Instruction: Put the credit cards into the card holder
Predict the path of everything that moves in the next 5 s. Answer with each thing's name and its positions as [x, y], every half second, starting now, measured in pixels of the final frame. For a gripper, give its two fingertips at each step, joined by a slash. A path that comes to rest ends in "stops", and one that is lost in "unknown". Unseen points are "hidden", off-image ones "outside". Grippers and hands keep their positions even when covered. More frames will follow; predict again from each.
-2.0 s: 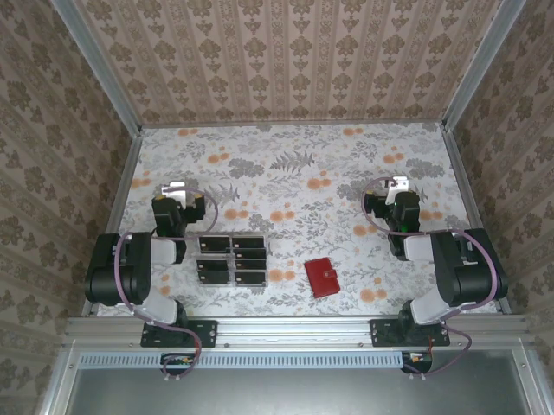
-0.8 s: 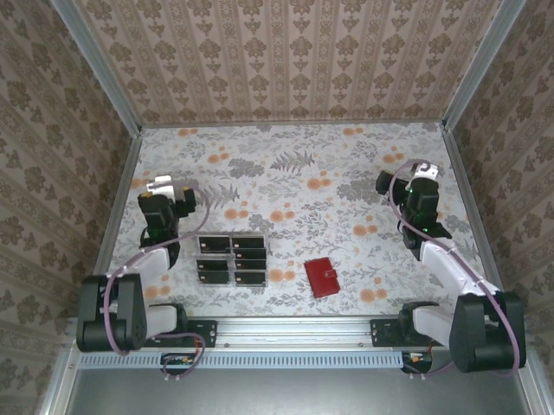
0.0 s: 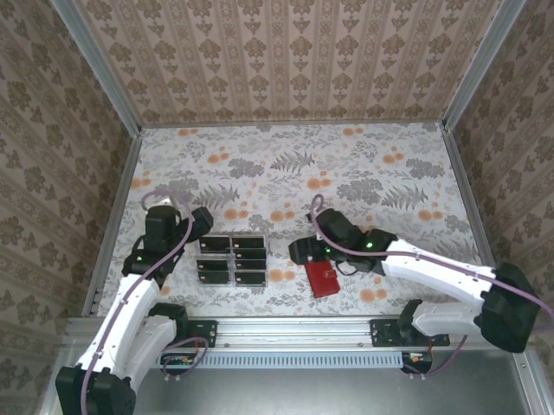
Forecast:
clear rack of black cards: [232, 260] [232, 260] [233, 257] [240, 249] [259, 233] [281, 217] [293, 208] [296, 208] [309, 203] [334, 196] [344, 194]
black credit card: [214, 278] [214, 278] [216, 275] [225, 269] [248, 255] [271, 238] [280, 228] [282, 227] [294, 222] [316, 213] [325, 209]
robot's left gripper: [177, 227]/[204, 213] [185, 235]/[211, 221] [191, 237]/[215, 223] [200, 232]/[223, 218] [218, 221]/[242, 209] [237, 194]/[262, 183] [236, 202]/[262, 192] [254, 201]/[279, 191] [276, 191]/[301, 183] [308, 176]/[331, 168] [290, 170]/[313, 162]
robot's right gripper: [294, 249]/[318, 243] [262, 260]/[287, 249] [261, 254]/[286, 243] [269, 235]/[294, 227] [286, 212]/[311, 207] [313, 194]/[338, 194] [318, 191]/[343, 192] [320, 198]/[344, 201] [339, 205]/[362, 213] [354, 200]/[376, 211] [352, 214]/[373, 223]

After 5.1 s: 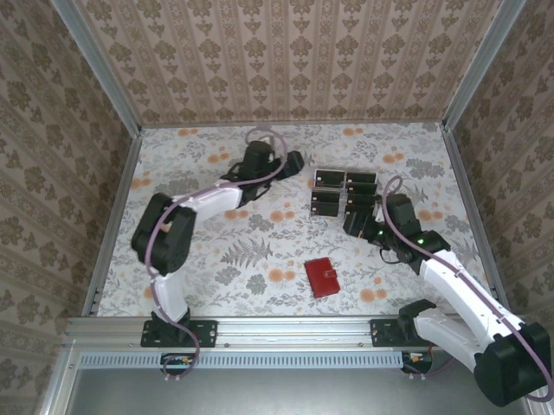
red card holder: [322, 278] [322, 278] [322, 278] [322, 278] [314, 272] [301, 262] [288, 253] [276, 248] stops
robot's left gripper: [277, 168]/[300, 160] [238, 209]/[264, 202] [224, 225]/[250, 217] [223, 226]/[249, 218] [223, 228]/[250, 220] [223, 228]/[249, 220] [231, 231]/[253, 221] [248, 233]/[265, 221] [264, 230]/[267, 228] [257, 227]/[263, 223] [241, 226]/[259, 218]
robot's right gripper: [347, 222]/[368, 229] [329, 264]/[349, 260] [318, 270]/[337, 263] [320, 273]/[336, 266] [329, 275]/[337, 272] [323, 267]/[324, 267] [289, 245]/[290, 245] [281, 241]/[282, 241] [280, 238]/[281, 238] [295, 235]/[296, 235] [283, 233]/[283, 233]

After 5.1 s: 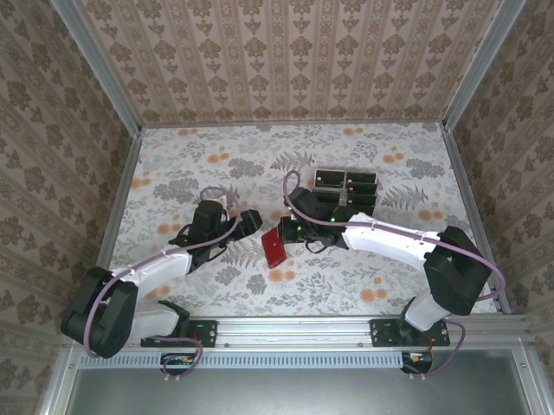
red card holder: [274, 247] [271, 249] [272, 253] [276, 255] [278, 257] [280, 257] [280, 257] [276, 255] stops
robot's left gripper: [242, 225]/[259, 218] [251, 232]/[269, 226] [242, 243]/[254, 239] [241, 235]/[254, 231] [241, 242]/[256, 241] [239, 224]/[259, 225] [243, 251]/[260, 253] [235, 253]/[248, 253] [234, 243]/[248, 243] [235, 247]/[249, 248] [235, 251]/[249, 251]
robot's right gripper: [281, 232]/[281, 232] [277, 229]/[278, 229] [300, 243]/[300, 243] [318, 249]/[319, 249] [315, 246]/[324, 248] [302, 238]/[314, 239] [287, 245]/[299, 246] [284, 249]/[295, 249] [283, 246]/[294, 247] [278, 239]/[290, 240] [277, 244]/[289, 245]

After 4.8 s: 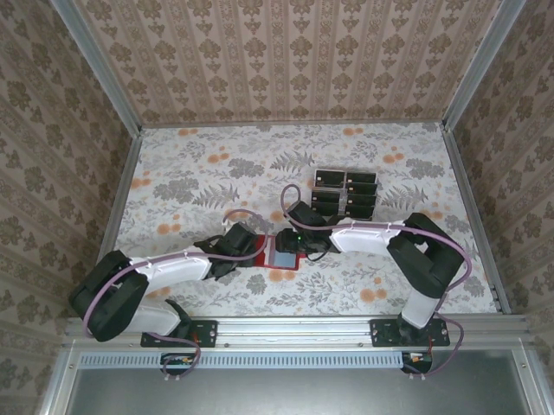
robot's left gripper: [235, 251]/[249, 251] [235, 251]/[250, 251] [232, 248]/[252, 248] [243, 250]/[264, 253] [248, 250]/[270, 255] [249, 250]/[268, 254] [249, 250]/[268, 253] [249, 250]/[268, 253] [249, 250]/[268, 253] [228, 248]/[253, 248] [212, 255]/[239, 251]
robot's right gripper: [280, 245]/[292, 245] [272, 243]/[285, 244] [270, 241]/[282, 243] [267, 241]/[280, 243] [266, 240]/[279, 243] [265, 238]/[279, 241] [270, 236]/[285, 239] [278, 243]/[292, 247] [274, 241]/[289, 245] [253, 233]/[268, 237] [242, 243]/[257, 246]

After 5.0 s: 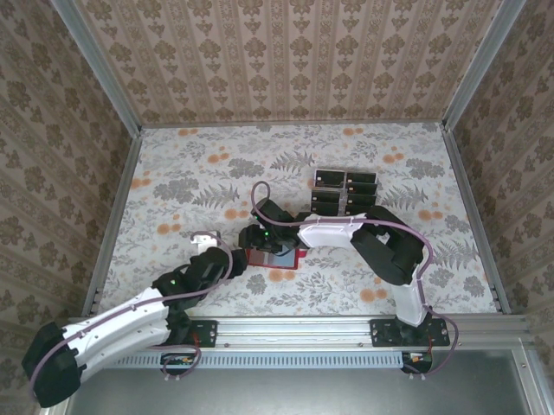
robot's left gripper: [212, 255]/[239, 252] [212, 252]/[241, 247] [212, 245]/[242, 241] [218, 244]/[248, 241] [220, 238]/[250, 236] [221, 234]/[252, 233] stops
robot's right gripper: [242, 243]/[257, 246] [246, 239]/[262, 240] [260, 255]/[276, 256] [268, 252]/[284, 252] [299, 200]/[316, 192] [312, 208]/[322, 195] [315, 212]/[323, 199] [319, 214]/[326, 203] [321, 213]/[327, 201] [321, 210]/[328, 197] [323, 214]/[329, 202]

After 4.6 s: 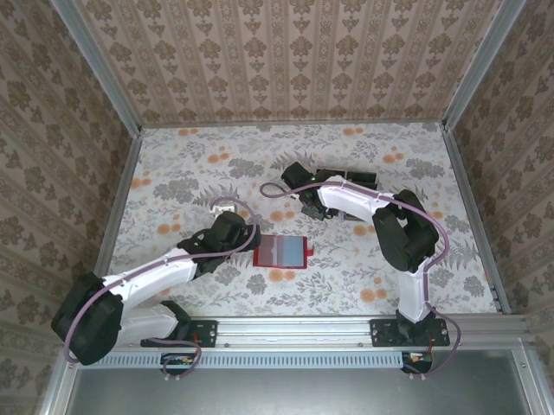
black credit card: [325, 209] [325, 209] [325, 209] [325, 209] [325, 209] [325, 209] [319, 209] [308, 212] [296, 220] [280, 238] [285, 245]
robot's left gripper: [223, 233]/[253, 230] [223, 233]/[253, 230] [223, 233]/[253, 230] [224, 234]/[253, 231] [224, 233]/[253, 231] [224, 233]/[253, 231] [224, 234]/[254, 232] [224, 232]/[254, 230] [219, 232]/[249, 234] [219, 238]/[249, 241] [225, 237]/[255, 242]
robot's right gripper: [322, 209]/[328, 197] [323, 214]/[329, 202] [323, 213]/[328, 205] [323, 213]/[327, 204] [325, 212]/[328, 204] [326, 210]/[328, 206] [325, 205]/[325, 204] [311, 196]/[311, 195] [300, 220]/[300, 219] [285, 245]/[285, 245] [285, 247]/[286, 247]

